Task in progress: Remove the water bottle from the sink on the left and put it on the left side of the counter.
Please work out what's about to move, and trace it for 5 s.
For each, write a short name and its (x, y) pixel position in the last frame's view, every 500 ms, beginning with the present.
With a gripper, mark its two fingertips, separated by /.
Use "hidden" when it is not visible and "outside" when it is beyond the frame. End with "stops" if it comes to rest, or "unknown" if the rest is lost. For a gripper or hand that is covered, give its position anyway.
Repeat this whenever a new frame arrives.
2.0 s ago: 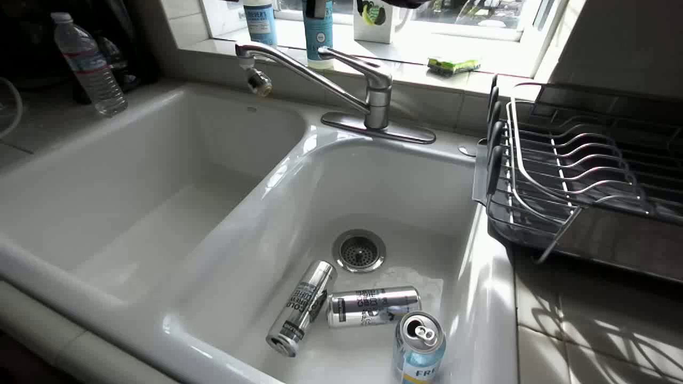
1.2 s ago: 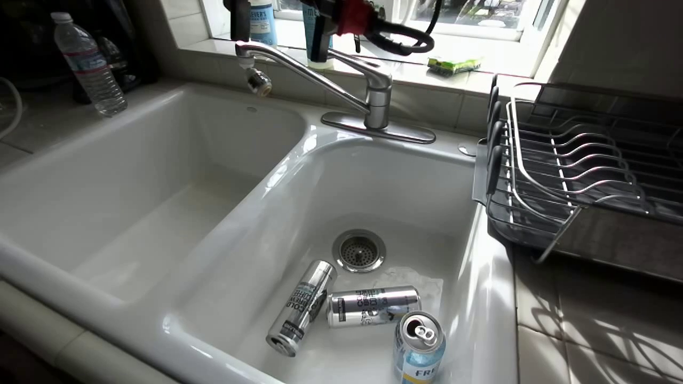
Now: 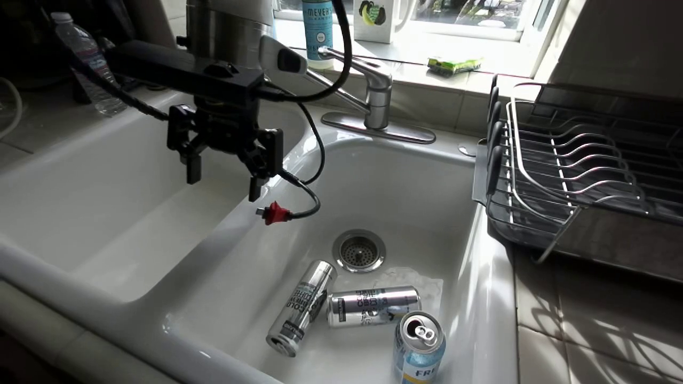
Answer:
gripper: (253, 201)/(197, 186) (239, 209)/(182, 195) (239, 210)/(182, 195) (232, 204)/(175, 194) (193, 216)/(136, 209) (205, 223)/(155, 217) (206, 228)/(157, 221) (221, 239)/(176, 231) (231, 247)/(190, 242) (238, 248)/(200, 243) (244, 252)/(209, 246)

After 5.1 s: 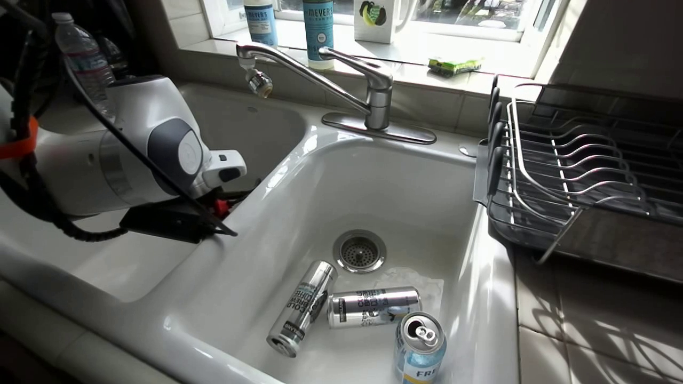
gripper: (245, 251)/(211, 245) (247, 249)/(214, 242) (251, 248)/(219, 241) (254, 249)/(224, 242) (258, 253)/(234, 247) (260, 253)/(231, 245) (261, 259)/(245, 253) (256, 255)/(253, 254) (249, 255)/(246, 254) (220, 257)/(216, 256) (184, 236)/(180, 235)

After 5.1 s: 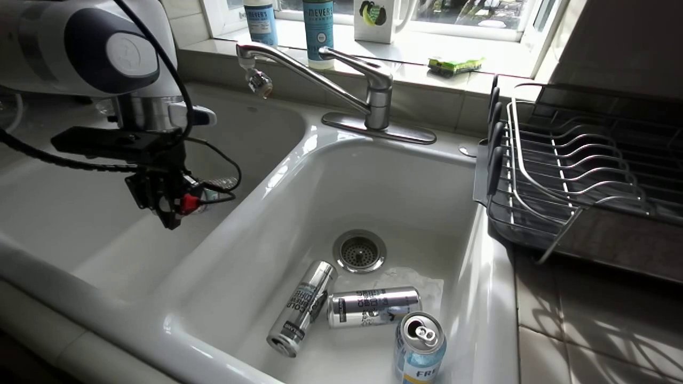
clear plastic water bottle: (200, 196) (180, 183) (160, 171) (133, 157) (122, 134) (113, 120) (108, 113) (111, 106) (101, 107) (83, 111) (49, 121)
gripper: (177, 228)/(172, 228) (168, 218)/(164, 217) (150, 198)/(145, 198) (125, 179)/(119, 180) (129, 158)/(123, 160) (128, 134)/(122, 136) (133, 123)/(127, 125) (130, 125)/(124, 127) (119, 133)/(113, 134) (102, 141)/(96, 142) (71, 151)/(64, 153)

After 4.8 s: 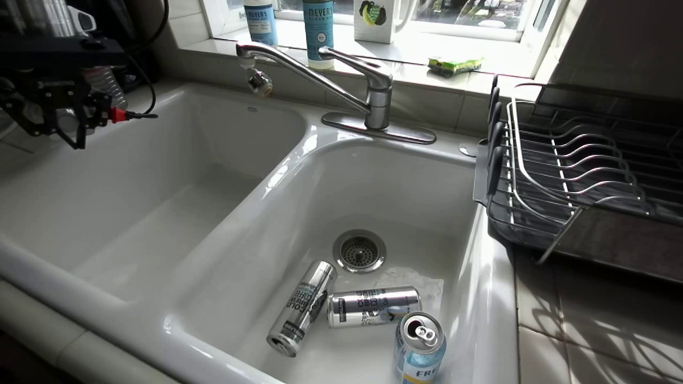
clear plastic water bottle: (61, 117) (34, 125) (26, 135) (25, 138) (24, 139) (24, 140) (23, 142) (23, 143) hidden hidden hidden
gripper: (85, 148)/(78, 149) (67, 152)/(48, 155) (78, 146)/(23, 154) (83, 143)/(18, 149) (109, 149)/(45, 154) (115, 151)/(52, 159) (107, 160)/(43, 172) (92, 142)/(24, 149) (94, 150)/(29, 160) (97, 154)/(36, 168) (94, 154)/(34, 166)

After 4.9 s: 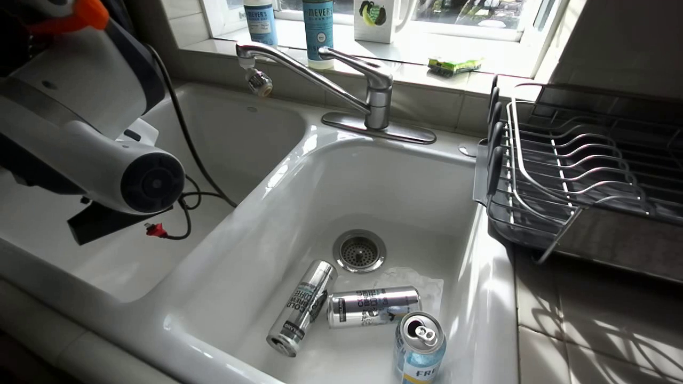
clear plastic water bottle: hidden hidden hidden hidden hidden hidden hidden (13, 109) (32, 82) (47, 87) (51, 84)
gripper: (95, 154)/(34, 167) (94, 154)/(31, 166) (79, 153)/(34, 161) (84, 146)/(20, 158) (70, 146)/(34, 153) (70, 136)/(47, 139) (69, 106)/(46, 110) (63, 70)/(40, 75) (56, 56)/(34, 60) (61, 50)/(40, 57) (59, 42)/(40, 50)

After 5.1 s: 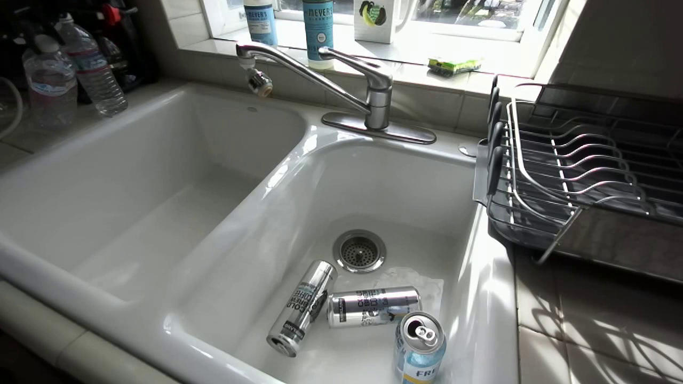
clear plastic water bottle: (51, 83) (54, 81) (28, 69) (36, 71) (44, 73) (46, 78) (43, 78) (37, 78) stops
gripper: (59, 41)/(40, 50) (54, 36)/(38, 47) (8, 15)/outside (15, 14)/(6, 29) (21, 18)/(15, 32) (26, 26)/(19, 39) (21, 25)/(15, 39) (20, 14)/(7, 44) (21, 7)/(4, 45) (31, 11)/(11, 48) (64, 2)/(37, 37)

